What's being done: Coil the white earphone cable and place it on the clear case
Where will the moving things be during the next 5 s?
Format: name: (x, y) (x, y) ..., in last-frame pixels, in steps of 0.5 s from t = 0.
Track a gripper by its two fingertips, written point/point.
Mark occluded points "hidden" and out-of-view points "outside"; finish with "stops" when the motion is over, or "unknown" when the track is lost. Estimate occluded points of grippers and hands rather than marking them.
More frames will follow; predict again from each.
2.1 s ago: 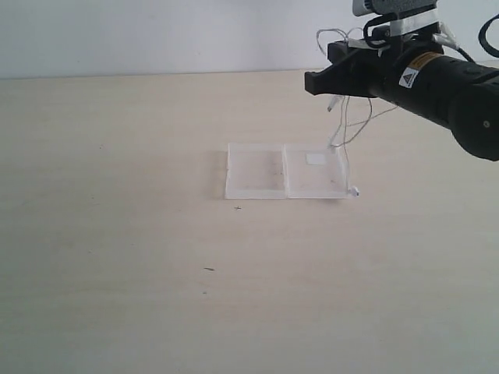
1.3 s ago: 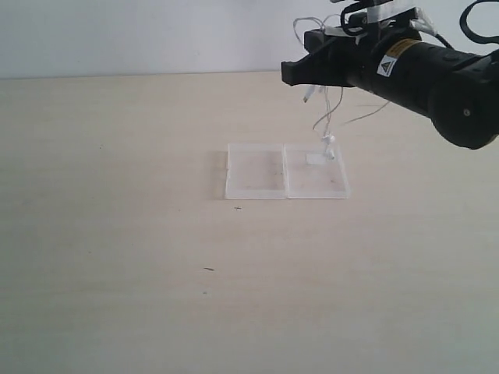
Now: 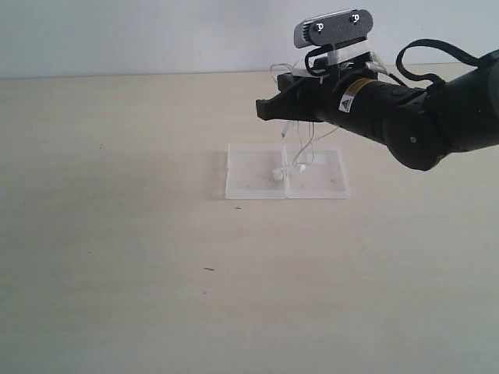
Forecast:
white earphone cable: (301, 128) (296, 140) (296, 154) (298, 166) (303, 169) (312, 169) (313, 175) stops
robot's right gripper: (282, 81)/(282, 81) (275, 103)/(275, 103) (282, 127)/(282, 127) (277, 150)/(277, 150) (263, 161)/(283, 155) (263, 157)/(301, 145) (265, 160)/(309, 144) (246, 123)/(288, 106) (339, 87)/(384, 72) (469, 172)/(469, 172) (479, 171)/(479, 171)

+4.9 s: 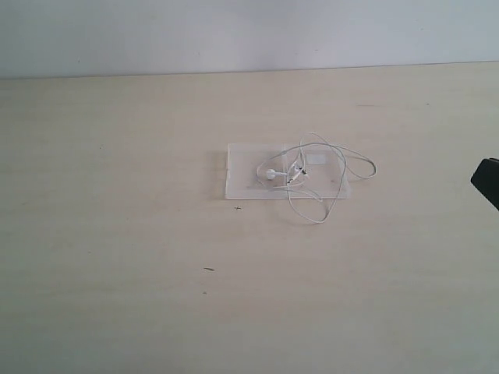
robot's right gripper: (478, 171)/(479, 171) (479, 171)/(479, 171) outside outside outside stops

